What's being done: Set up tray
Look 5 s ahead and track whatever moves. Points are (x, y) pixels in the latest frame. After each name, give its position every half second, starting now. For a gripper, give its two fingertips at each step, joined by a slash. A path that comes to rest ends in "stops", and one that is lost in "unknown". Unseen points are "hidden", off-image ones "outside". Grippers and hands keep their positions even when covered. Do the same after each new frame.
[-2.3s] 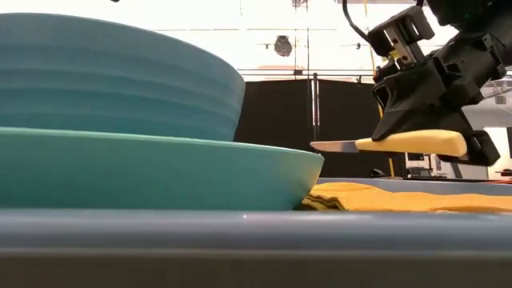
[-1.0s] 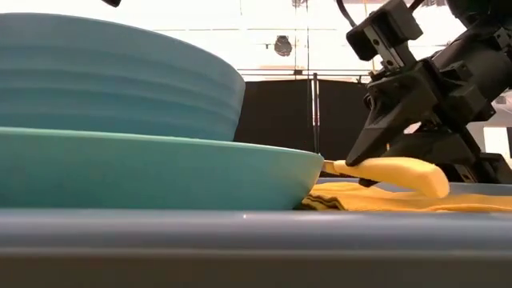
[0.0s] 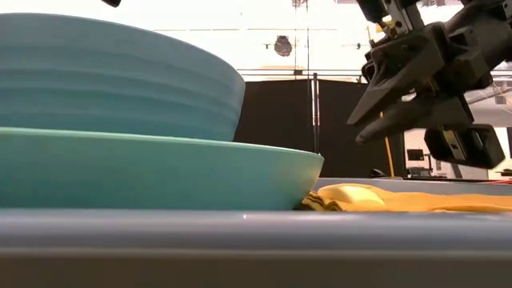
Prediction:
spoon with orange handle: (448, 183) (448, 183) (448, 183) (448, 183) (448, 183) (448, 183) (441, 184) (436, 184) stops
right gripper: (350, 123)/(359, 141) (372, 131)/(380, 142) (395, 139)/(401, 143) (416, 148)/(419, 146) (427, 161)/(427, 159) (438, 175)/(435, 172) (445, 187)/(442, 183) (434, 186)/(431, 183) (432, 188)/(429, 184) (440, 192)/(436, 188) (440, 191)/(437, 189)

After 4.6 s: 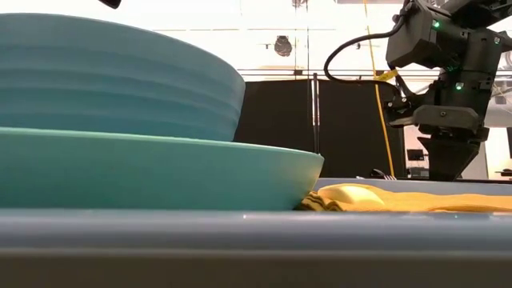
knife with yellow handle: (349, 194) (349, 194) (349, 194) (349, 194) (349, 194) (349, 194) (349, 195) (350, 196) (335, 197) stops
spoon with orange handle: (436, 184) (436, 182) (434, 175) (433, 169) (435, 166) (427, 162) (392, 180) (372, 193) (361, 192) stops
right gripper: (441, 193)/(437, 189) (437, 190)/(434, 188) (415, 181)/(415, 183) (392, 173)/(397, 177) (378, 169)/(386, 176) (371, 164)/(378, 171) (364, 158)/(372, 166) (379, 172)/(385, 175) (397, 199)/(403, 196) (383, 198)/(390, 195) (377, 197)/(385, 194)

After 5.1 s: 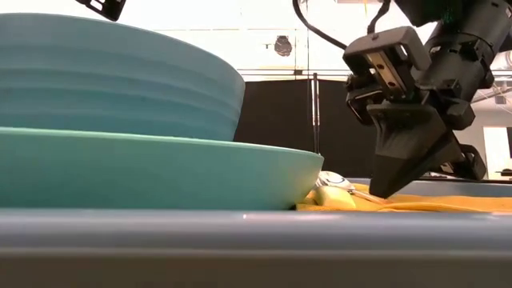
knife with yellow handle: (334, 198) (334, 198) (334, 198) (330, 198) (322, 199) (314, 199) stops
spoon with orange handle: (358, 192) (358, 192) (358, 192) (353, 192) (341, 191) (328, 190) stops
yellow cloth napkin: (408, 202) (408, 202) (408, 202) (405, 203) (399, 203) (392, 204) (386, 205) stops
blue ribbed bowl: (112, 98) (112, 98) (112, 98) (110, 97) (105, 96) (101, 95) (90, 93) stops
teal plate: (152, 172) (152, 172) (152, 172) (150, 172) (145, 172) (141, 173) (130, 174) stops
grey-blue tray: (256, 226) (256, 226) (256, 226) (256, 226) (255, 228) (254, 230) (251, 235) stops
right gripper: (377, 197)/(384, 194) (374, 195)/(382, 193) (378, 197)/(385, 194) (379, 200)/(386, 197) (365, 202)/(373, 199) (350, 204)/(359, 201) (351, 179)/(358, 179) (402, 158)/(406, 158) (431, 183)/(432, 180) (432, 192)/(438, 187) (435, 195)/(444, 190)

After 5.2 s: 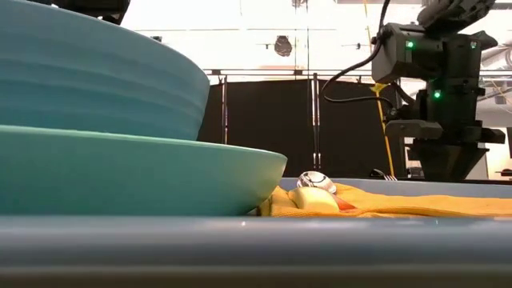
fork with orange handle: (440, 185) (435, 185) (434, 182) (428, 163) (424, 148) (428, 165) (425, 181) (412, 186) (416, 186) (411, 190) (406, 193)
right gripper: (437, 196)/(446, 191) (439, 195)/(443, 191) (433, 185)/(436, 184) (401, 163)/(406, 166) (370, 146)/(377, 153) (374, 162)/(380, 170) (373, 177)/(382, 186) (370, 183)/(378, 192) (372, 185)/(382, 193) (367, 176)/(381, 187) (359, 156)/(373, 169)

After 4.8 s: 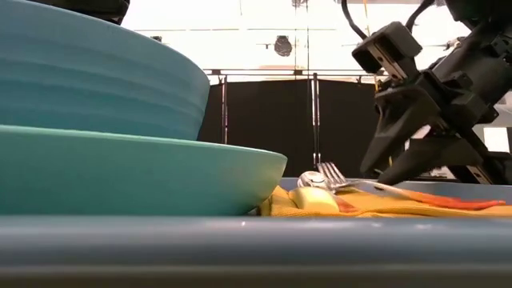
knife with yellow handle: (314, 200) (314, 200) (314, 200) (314, 200) (314, 200) (315, 200) (320, 200) (325, 200) stops
fork with orange handle: (408, 192) (403, 194) (398, 196) (396, 197) (396, 197) (397, 196) (400, 190) (403, 185) (408, 179) (412, 175) (411, 175)
right gripper: (363, 170)/(380, 183) (352, 134)/(364, 147) (341, 98)/(347, 111) (338, 107)/(346, 122) (340, 148)/(354, 163) (342, 180)/(360, 195) (342, 179)/(355, 189) (343, 178)/(351, 183) (352, 172)/(358, 177) (362, 166)/(367, 173) (361, 167)/(367, 174)

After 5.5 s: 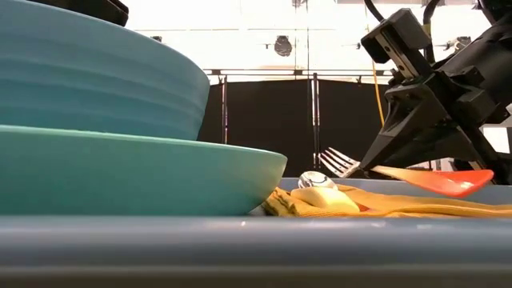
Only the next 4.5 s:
fork with orange handle: (410, 176) (410, 180) (407, 185) (399, 190) (391, 195) stops
right gripper: (361, 167)/(366, 174) (359, 168)/(366, 173) (358, 169)/(368, 176) (357, 171)/(376, 186) (356, 173)/(383, 196) (357, 157)/(387, 186) (361, 128)/(388, 164) (363, 140)/(372, 147) (334, 85)/(339, 93) (360, 6)/(365, 10)

